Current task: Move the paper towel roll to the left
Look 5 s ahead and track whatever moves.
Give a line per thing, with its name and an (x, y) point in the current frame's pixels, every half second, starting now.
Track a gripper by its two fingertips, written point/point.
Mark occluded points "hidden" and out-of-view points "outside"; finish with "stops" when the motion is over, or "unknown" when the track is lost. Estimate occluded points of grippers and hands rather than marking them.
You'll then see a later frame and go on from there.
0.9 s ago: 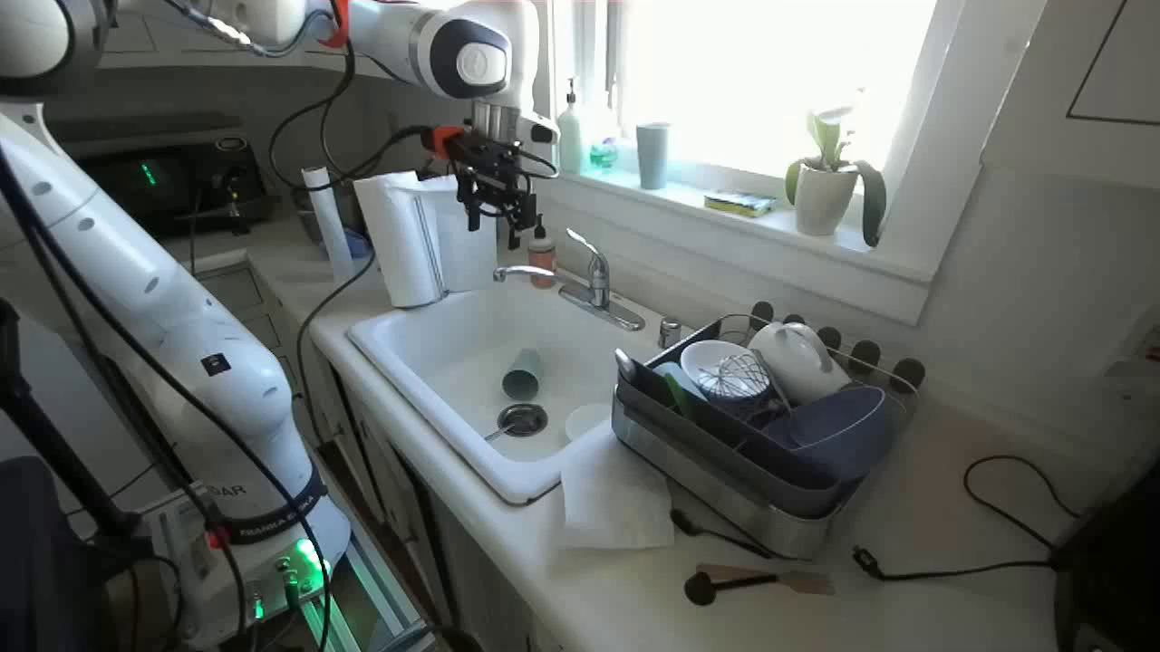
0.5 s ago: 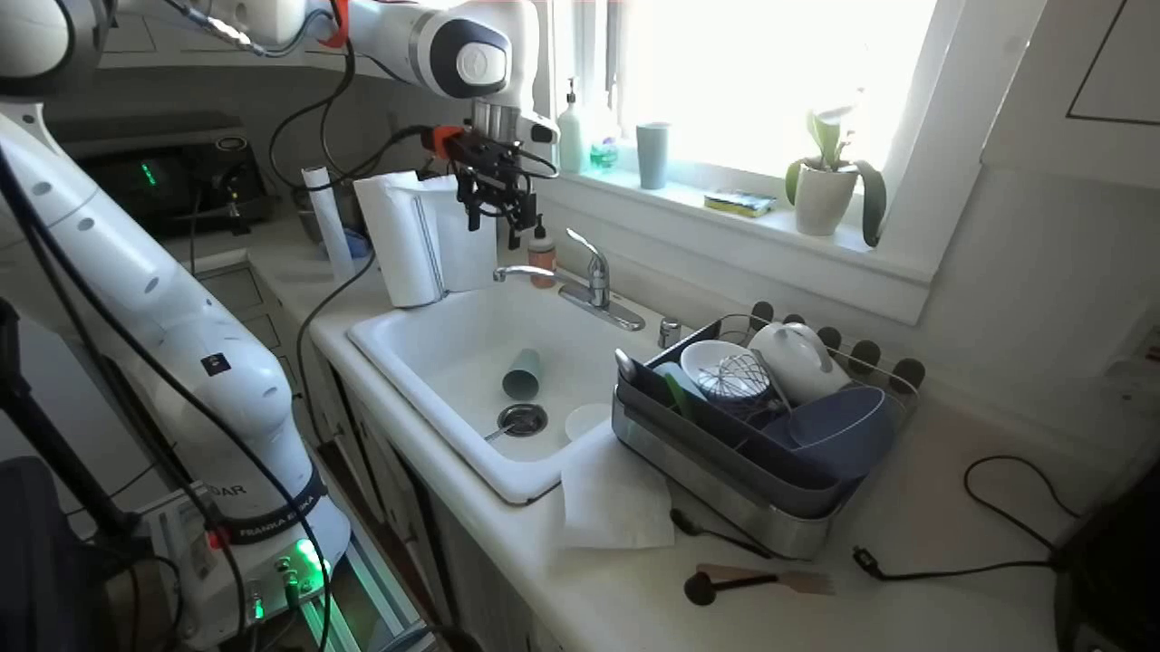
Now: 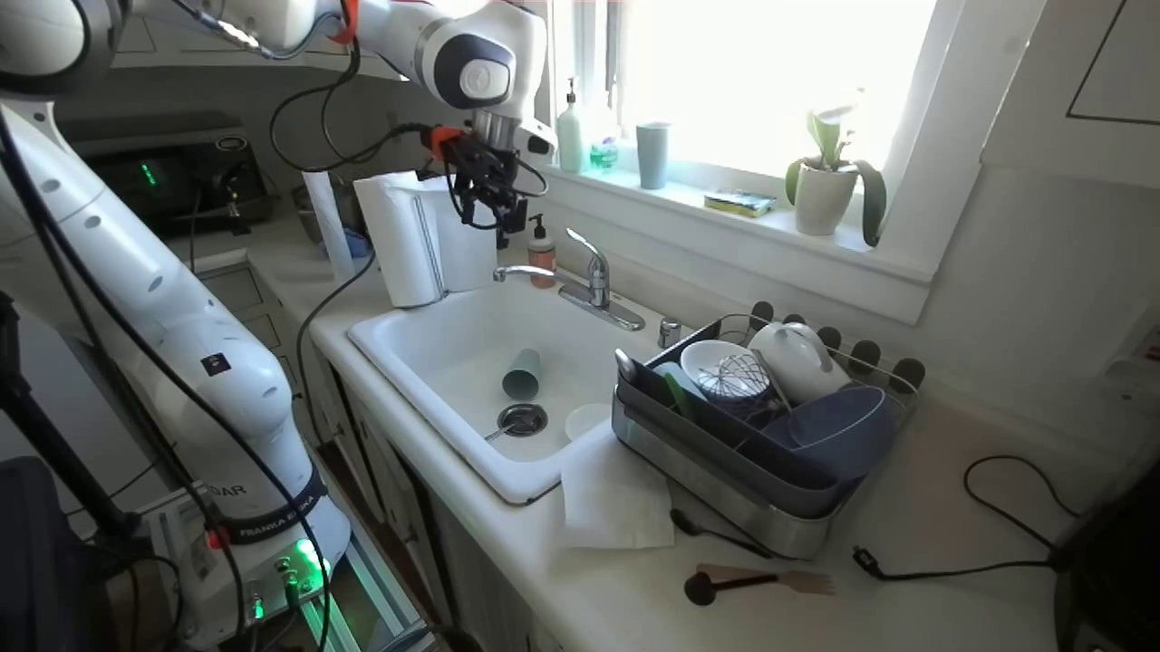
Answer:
gripper: (503, 248)/(471, 226) (460, 268)/(445, 239) (446, 290)/(443, 259) (448, 293)/(445, 262) (440, 289)/(448, 264) (440, 289)/(445, 280) (446, 289)/(446, 288) (444, 288)/(444, 288) (436, 297)/(436, 296) stops

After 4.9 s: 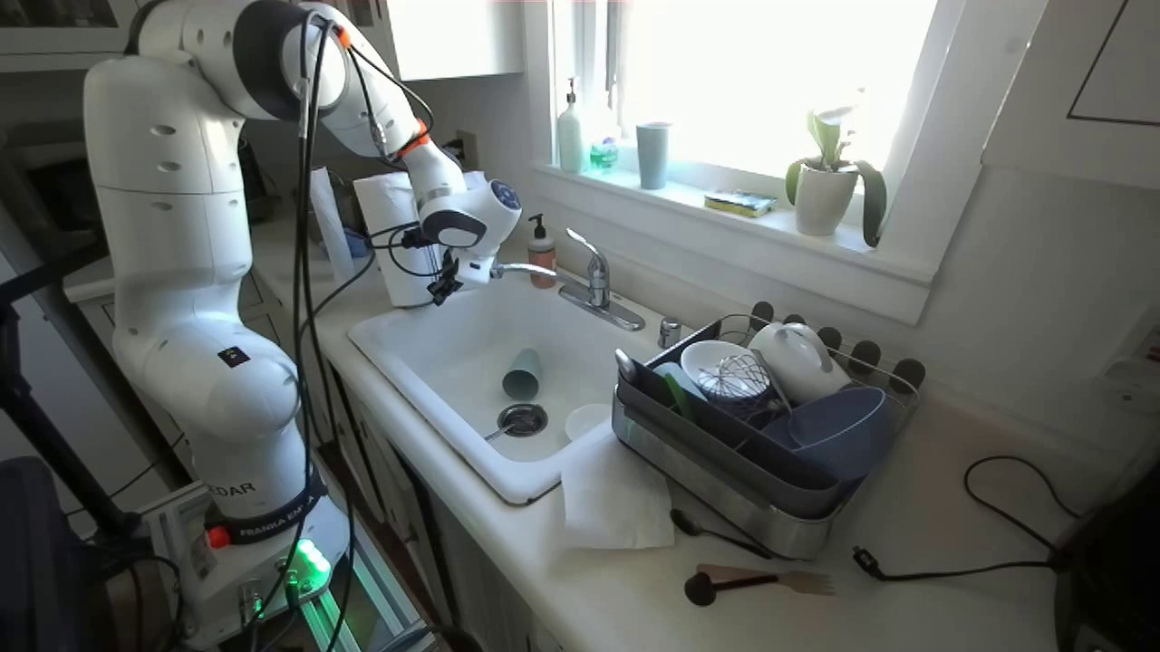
white paper towel roll: (401, 239) (399, 238) (397, 237) (393, 237) (387, 236) (378, 234) stops
gripper: (437, 303)/(437, 303) (437, 298)/(437, 298) (436, 296)/(436, 296) (428, 293)/(429, 293) (419, 292)/(419, 292) (412, 288)/(413, 288) (409, 287)/(409, 286) (424, 270)/(424, 270) (420, 264)/(423, 260) (416, 226)/(424, 227) (443, 189)/(443, 197)

